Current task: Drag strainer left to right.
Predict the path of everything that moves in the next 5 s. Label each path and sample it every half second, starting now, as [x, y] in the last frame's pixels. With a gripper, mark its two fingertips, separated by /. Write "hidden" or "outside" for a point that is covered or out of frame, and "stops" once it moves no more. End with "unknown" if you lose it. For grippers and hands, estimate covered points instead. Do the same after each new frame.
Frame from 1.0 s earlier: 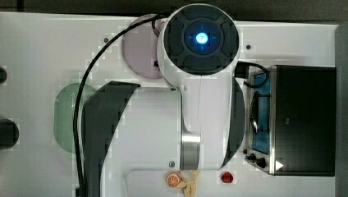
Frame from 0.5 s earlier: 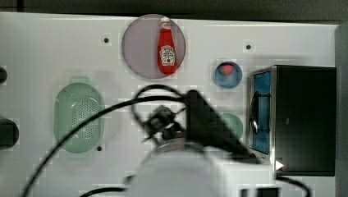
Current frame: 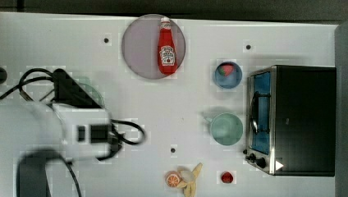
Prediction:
green oval strainer: [79, 118] [79, 118] [79, 118] [80, 118] [82, 120] [88, 118] [103, 116] [126, 117] [149, 116] [171, 113] [184, 117]
gripper: [114, 137]/[87, 109] [85, 138]/[71, 114] [76, 123]/[72, 97] [78, 125]/[77, 101] [96, 136]/[95, 115] [104, 130]/[105, 108] [118, 128]/[119, 105] [142, 129]/[145, 107] [164, 124]/[167, 103] [186, 123]/[188, 101] [195, 125]/[196, 104]

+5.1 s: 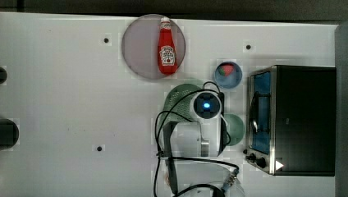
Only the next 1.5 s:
gripper: [200, 126]/[201, 104] [204, 119]/[201, 96] [211, 113]/[199, 84] [207, 117]/[188, 83]

